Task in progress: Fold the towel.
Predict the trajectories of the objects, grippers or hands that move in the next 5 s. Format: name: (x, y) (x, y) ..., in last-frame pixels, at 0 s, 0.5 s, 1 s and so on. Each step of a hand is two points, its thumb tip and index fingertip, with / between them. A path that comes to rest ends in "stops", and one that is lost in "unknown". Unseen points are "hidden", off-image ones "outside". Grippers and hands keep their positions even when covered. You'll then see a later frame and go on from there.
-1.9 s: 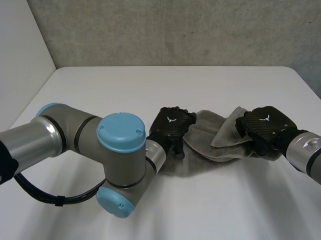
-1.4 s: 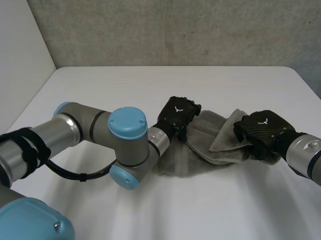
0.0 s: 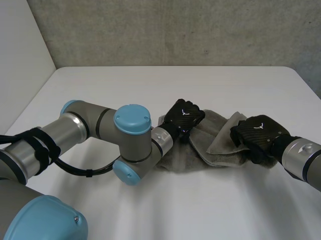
grey towel: (208, 142) (208, 142) (193, 137) (176, 132) (177, 141) (177, 142) (176, 131) (176, 100) (167, 108) (182, 143) (188, 139)
left hand: (185, 140)/(200, 121) (184, 143)/(199, 125) (159, 148)/(173, 128) (127, 160)/(141, 138) (122, 178)/(140, 152) (119, 178)/(136, 152) (110, 149)/(125, 123) (98, 77)/(109, 50) (88, 101)/(95, 77) (98, 142)/(109, 120) (98, 122)/(108, 99)
right hand: (254, 160)/(236, 145) (253, 161)/(236, 145) (247, 149)/(233, 132) (238, 142)/(228, 125) (230, 162)/(208, 128) (215, 157)/(190, 134) (202, 133)/(192, 124) (226, 56)/(213, 44) (259, 99)/(249, 74) (251, 164)/(236, 122) (251, 144)/(232, 100)

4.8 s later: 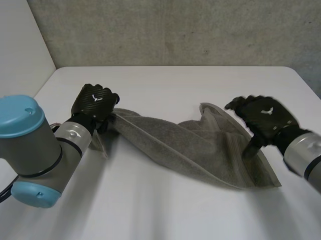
grey towel: (191, 147) (185, 127) (179, 108) (174, 88) (171, 96) (165, 74) (169, 124) (169, 122) stops
left hand: (102, 131)/(113, 109) (91, 108)/(101, 84) (79, 85)/(89, 59) (68, 62)/(77, 34) (95, 67)/(100, 44) (82, 78)/(89, 60) (87, 143)/(98, 125) (86, 142)/(97, 123) (85, 140)/(96, 122) (84, 140)/(95, 122) (82, 141)/(93, 122)
right hand: (246, 156)/(226, 107) (258, 126)/(240, 88) (270, 96)/(254, 69) (282, 66)/(268, 49) (243, 64)/(231, 43) (240, 74)/(224, 53) (239, 166)/(228, 149) (246, 160)/(234, 143) (253, 154)/(241, 136) (258, 153)/(246, 136) (261, 154)/(250, 137)

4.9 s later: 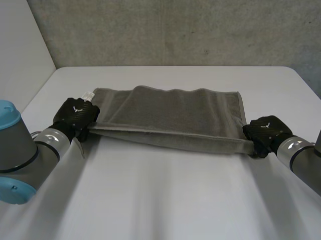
grey towel: (170, 121) (168, 120) (168, 119) (174, 103) (177, 135) (175, 133) (174, 132) (174, 132) (177, 132) (213, 135) (194, 136)
left hand: (82, 140)/(93, 121) (82, 143)/(93, 125) (70, 151)/(80, 131) (40, 112)/(51, 88) (64, 135)/(77, 114) (84, 120)/(92, 102) (84, 121)/(94, 87) (90, 136)/(102, 92) (94, 143)/(107, 96) (92, 136)/(103, 86) (99, 126)/(109, 74)
right hand: (260, 155)/(248, 139) (266, 147)/(255, 130) (273, 144)/(262, 127) (306, 100)/(290, 75) (288, 132)/(270, 115) (260, 116)/(247, 101) (262, 108)/(250, 74) (263, 140)/(250, 111) (272, 148)/(260, 129) (310, 132)/(306, 111) (211, 144)/(197, 122)

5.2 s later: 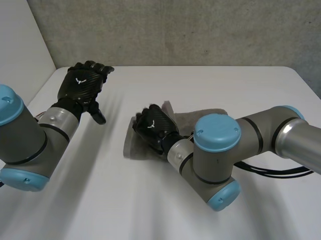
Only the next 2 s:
grey towel: (180, 136) (182, 136) (180, 137) (176, 137) (173, 137)
left hand: (102, 122)/(112, 70) (145, 136)/(162, 86) (143, 131)/(157, 80) (130, 122)/(139, 68) (119, 115)/(123, 58)
right hand: (156, 151)/(136, 130) (216, 143)/(194, 113) (207, 151)/(185, 124) (181, 164)/(159, 142) (160, 174)/(138, 156)

